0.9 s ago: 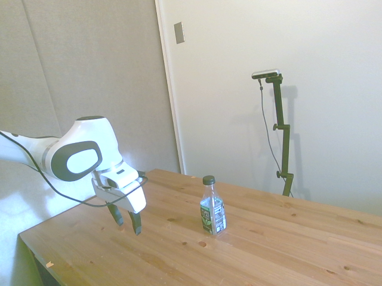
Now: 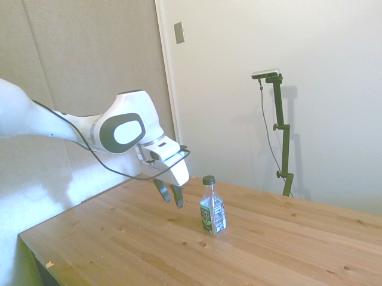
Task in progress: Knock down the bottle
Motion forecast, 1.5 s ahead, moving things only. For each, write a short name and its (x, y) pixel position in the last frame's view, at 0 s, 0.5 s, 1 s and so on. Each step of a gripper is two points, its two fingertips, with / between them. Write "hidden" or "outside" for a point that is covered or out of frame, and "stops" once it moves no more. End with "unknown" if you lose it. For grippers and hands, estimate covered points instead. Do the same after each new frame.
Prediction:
robot gripper: (168, 201)/(180, 208) (189, 197)/(194, 200) (201, 189)/(204, 191) (207, 184)/(209, 185)

